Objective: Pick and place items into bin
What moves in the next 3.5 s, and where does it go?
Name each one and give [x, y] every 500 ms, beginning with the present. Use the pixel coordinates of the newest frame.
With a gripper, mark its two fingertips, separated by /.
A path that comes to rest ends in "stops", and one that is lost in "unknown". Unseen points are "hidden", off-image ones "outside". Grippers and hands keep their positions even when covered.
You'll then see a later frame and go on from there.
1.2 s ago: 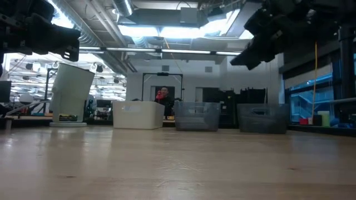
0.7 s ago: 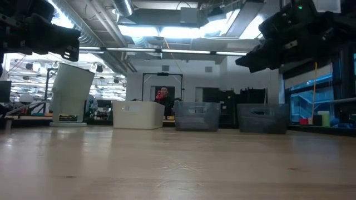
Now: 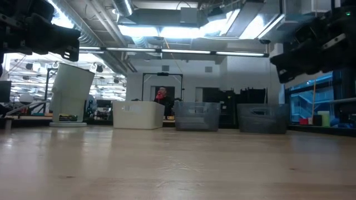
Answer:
robot's right gripper: [272, 64]/[272, 64] [288, 65]/[288, 65] [293, 43]/[293, 43] [292, 48]/[292, 48] stops

